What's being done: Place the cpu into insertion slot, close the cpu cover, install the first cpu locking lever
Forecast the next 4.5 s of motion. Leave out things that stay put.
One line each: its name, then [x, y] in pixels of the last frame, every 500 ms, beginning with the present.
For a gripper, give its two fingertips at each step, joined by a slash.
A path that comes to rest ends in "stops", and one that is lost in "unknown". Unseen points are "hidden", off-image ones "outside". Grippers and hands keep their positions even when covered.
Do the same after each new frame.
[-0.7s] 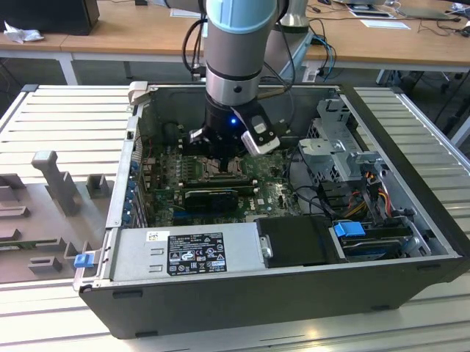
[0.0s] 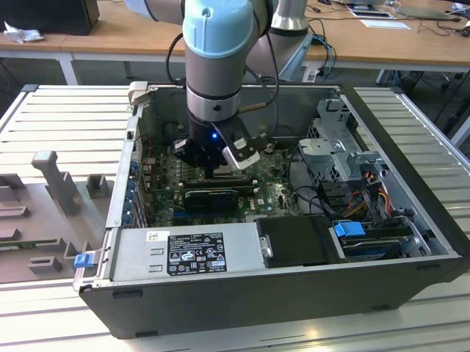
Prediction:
gripper: [210, 186]/[209, 186] [208, 187]/[208, 187] [207, 188]/[206, 188] [206, 190]/[206, 190] [205, 190]/[204, 190] [203, 190]/[203, 190] [202, 190]/[202, 190] [202, 183]/[201, 183] [202, 177]/[201, 177] [202, 175]/[201, 175]

